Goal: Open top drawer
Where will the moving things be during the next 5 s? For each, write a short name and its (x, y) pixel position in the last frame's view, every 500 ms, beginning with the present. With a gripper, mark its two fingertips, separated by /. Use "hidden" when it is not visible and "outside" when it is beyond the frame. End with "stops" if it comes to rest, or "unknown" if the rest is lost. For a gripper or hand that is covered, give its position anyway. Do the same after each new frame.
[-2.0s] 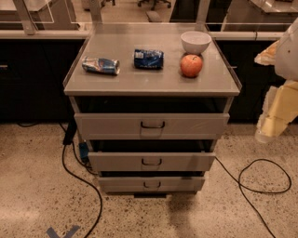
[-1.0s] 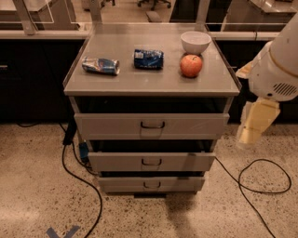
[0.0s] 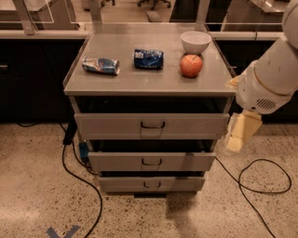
robot gripper with yellow fingers: (227, 84)/(229, 152) (215, 96)/(218, 159) (204, 100)/(206, 161) (194, 103)/(195, 162) (186, 107)/(187, 164) (178, 111)/(179, 165) (168, 115)/(170, 168) (167, 116)/(169, 167) (168, 114)/(170, 165) (172, 111)/(173, 160) (173, 110)/(174, 158)

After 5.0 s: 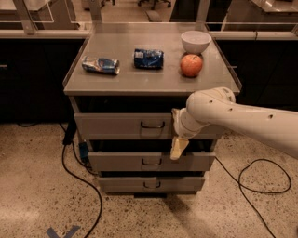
robot gripper with yellow fingers: (173, 110)/(174, 158) (171, 109)/(172, 156) (171, 110)/(172, 156) (178, 112)/(181, 156) (185, 115)/(190, 156) (190, 118)/(196, 157) (188, 122)/(197, 160) (179, 120)/(185, 161) (182, 118)/(186, 161) (183, 117)/(185, 161) (181, 117)/(183, 159)

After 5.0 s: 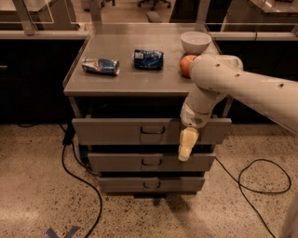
gray drawer with metal handle: (152, 125) (152, 126) (152, 126) (152, 129) (152, 133) (152, 136) (152, 136) (152, 142) (153, 154) stops
robot gripper with yellow fingers: (181, 117)/(183, 159) (179, 119)/(181, 161) (177, 121)/(180, 162) (179, 122)/(183, 163) (183, 126)/(190, 166) (183, 130)/(191, 169) (183, 131)/(192, 169) (184, 140)/(194, 181) (183, 160)/(199, 198) (183, 162)/(200, 203) (185, 167)/(201, 215)

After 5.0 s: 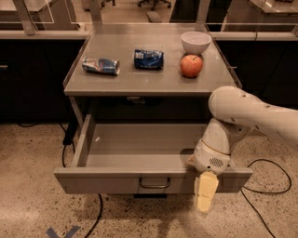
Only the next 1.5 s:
gray drawer with metal handle: (153, 154) (154, 163) stops
robot gripper with yellow fingers: (185, 167)/(201, 215) (189, 178)/(209, 225) (197, 167)/(214, 216) (205, 156)/(220, 207)

